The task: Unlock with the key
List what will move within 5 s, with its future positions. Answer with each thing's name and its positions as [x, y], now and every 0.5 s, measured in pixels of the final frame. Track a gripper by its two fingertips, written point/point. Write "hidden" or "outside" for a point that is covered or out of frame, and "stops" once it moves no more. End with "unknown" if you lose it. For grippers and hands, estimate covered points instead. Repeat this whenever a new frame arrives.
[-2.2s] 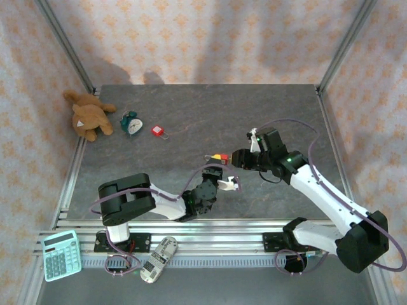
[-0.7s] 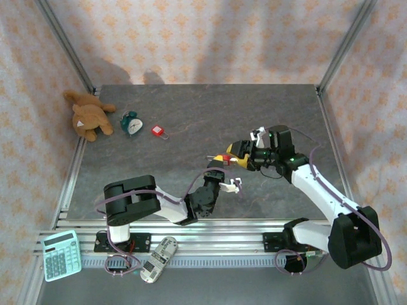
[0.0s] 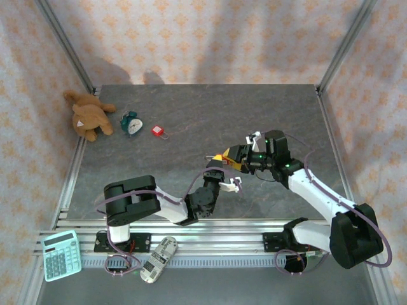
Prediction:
robot's left gripper: [220, 157]/[221, 161] [220, 155]/[222, 163] [217, 155]/[220, 166] [217, 156]/[218, 164] [217, 159]/[218, 163] [218, 159]/[218, 162] [217, 159]/[218, 162] [216, 156]/[218, 165] [206, 154]/[211, 166] [205, 155]/[210, 171] [213, 164]/[215, 173]
robot's right gripper: [224, 155]/[228, 161] [226, 156]/[229, 160] [229, 156]/[232, 160] [229, 161]/[232, 164] [228, 162]/[231, 166] [227, 160]/[232, 167] [228, 161]/[231, 165] [231, 159]/[234, 162] [234, 158]/[238, 161] stops

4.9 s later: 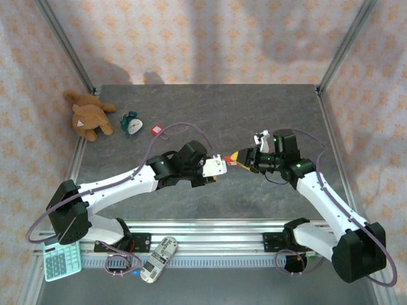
robot's left gripper: [213, 166]/[215, 175] [212, 158]/[214, 169] [216, 165]/[217, 168] [214, 164]/[214, 165] [209, 158]/[211, 165] [202, 147]/[208, 161] [219, 153]/[224, 169] [228, 152]/[232, 166] [231, 152]/[233, 162] [232, 154]/[233, 159] [230, 156]/[230, 160]

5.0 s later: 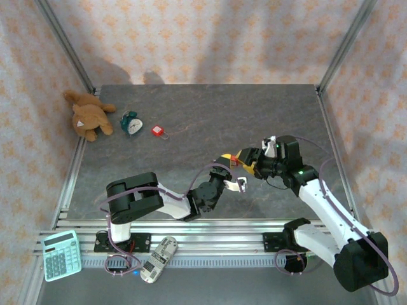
red padlock with long shackle: [230, 161] [225, 165] [221, 170] hidden hidden hidden hidden hidden [211, 174] [212, 167] [213, 162]
small metal key: [240, 163] [236, 167] [233, 171] hidden hidden hidden hidden hidden hidden hidden [226, 162]
robot's left gripper: [229, 156]/[230, 160] [225, 160]/[226, 164] [220, 167]/[220, 173] [218, 170]/[218, 177] [216, 172]/[216, 180] [214, 170]/[214, 178] [214, 166]/[214, 173] [216, 163]/[215, 173] [215, 156]/[215, 172] [213, 142]/[216, 158] [174, 106]/[193, 118]
robot's right gripper: [237, 157]/[244, 165] [253, 151]/[261, 160] [258, 153]/[266, 161] [258, 153]/[266, 161] [258, 154]/[266, 163] [259, 155]/[267, 163] [260, 156]/[268, 164] [262, 157]/[271, 165] [262, 154]/[271, 162] [263, 154]/[272, 162] [236, 164]/[249, 167]

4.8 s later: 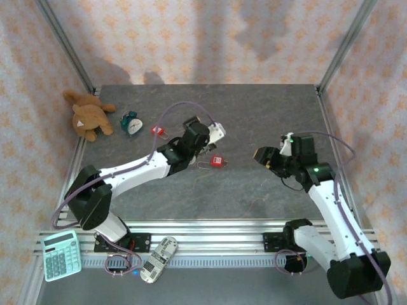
red padlock with short shackle: [159, 132] [159, 132] [159, 132] [159, 132] [159, 132] [159, 132] [159, 132] [159, 132] [160, 133] [166, 138] [170, 141]
small metal key: [226, 162] hidden hidden [218, 153] stops
robot's left gripper: [198, 120]/[209, 137] [127, 100]/[154, 97] [132, 112]/[156, 108] [138, 118]/[159, 114] [149, 128]/[166, 117] [153, 134]/[166, 124] [151, 136]/[160, 128] [152, 135]/[160, 129] [154, 133]/[160, 130] [163, 140]/[169, 138] [165, 148]/[173, 146]
robot's right gripper: [256, 156]/[266, 163] [227, 161]/[240, 161] [220, 161]/[233, 158] [230, 153]/[244, 151] [248, 165]/[264, 166] stops

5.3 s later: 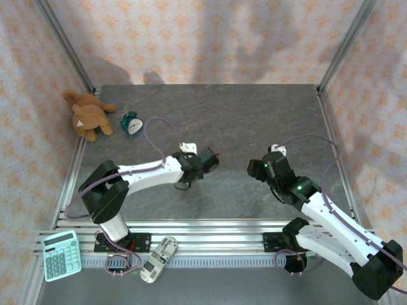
robot's left gripper: [183, 168]/[191, 168] [206, 188]/[218, 189] [201, 193]/[221, 195] [187, 179]/[209, 181] [183, 122]/[206, 121] [187, 138]/[207, 136] stops
robot's right gripper: [253, 163]/[269, 166] [262, 167]/[278, 173] [265, 168]/[282, 175] [274, 169]/[291, 178] [284, 164]/[293, 170] [279, 168]/[284, 172] [281, 167]/[288, 174] [282, 169]/[287, 174] [274, 166]/[277, 170] [275, 156]/[280, 160] [274, 160]/[280, 164]

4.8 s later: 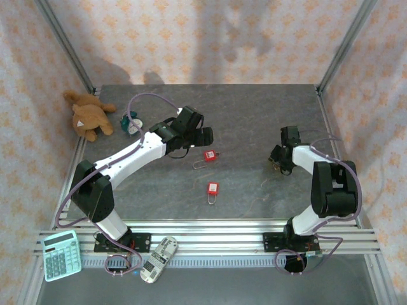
robot's left gripper: [188, 138]/[208, 136] [189, 138]/[209, 136] [190, 138]/[210, 136] [190, 138]/[210, 136] [190, 138]/[210, 136] [191, 138]/[210, 137] [207, 146]/[224, 144] [214, 147]/[230, 146] stops
robot's right gripper: [274, 159]/[280, 163] [275, 166]/[279, 169] [274, 165]/[279, 169] [272, 169]/[281, 176] [270, 169]/[279, 175] [256, 166]/[263, 171] [265, 160]/[272, 164] [265, 164]/[270, 167] [267, 166]/[267, 166] [269, 158]/[269, 158] [266, 166]/[269, 168]

